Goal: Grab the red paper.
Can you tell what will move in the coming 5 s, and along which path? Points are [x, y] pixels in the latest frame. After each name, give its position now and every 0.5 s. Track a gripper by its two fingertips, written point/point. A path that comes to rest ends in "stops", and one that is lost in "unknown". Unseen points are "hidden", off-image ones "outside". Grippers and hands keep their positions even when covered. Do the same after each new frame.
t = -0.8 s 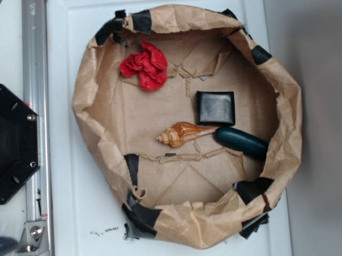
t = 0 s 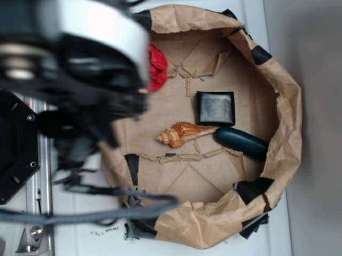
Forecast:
crumpled red paper: [145, 66] hidden hidden [144, 65] hidden hidden [176, 85] [177, 85] [182, 85] [184, 85] [175, 87]
orange spiral seashell: [183, 134] [183, 134] [183, 134] [183, 134] [183, 134] [183, 134] [183, 134] [184, 134] [188, 137] stops
robot's right gripper: [105, 72]/[92, 142] [195, 76]/[169, 122] [179, 61]/[148, 94] [168, 51]/[143, 78] [187, 77]/[172, 98] [209, 107]/[199, 122] [191, 61]/[169, 96] [196, 67]/[172, 108] [210, 72]/[186, 108] [208, 71]/[187, 101] [201, 74]/[180, 105]

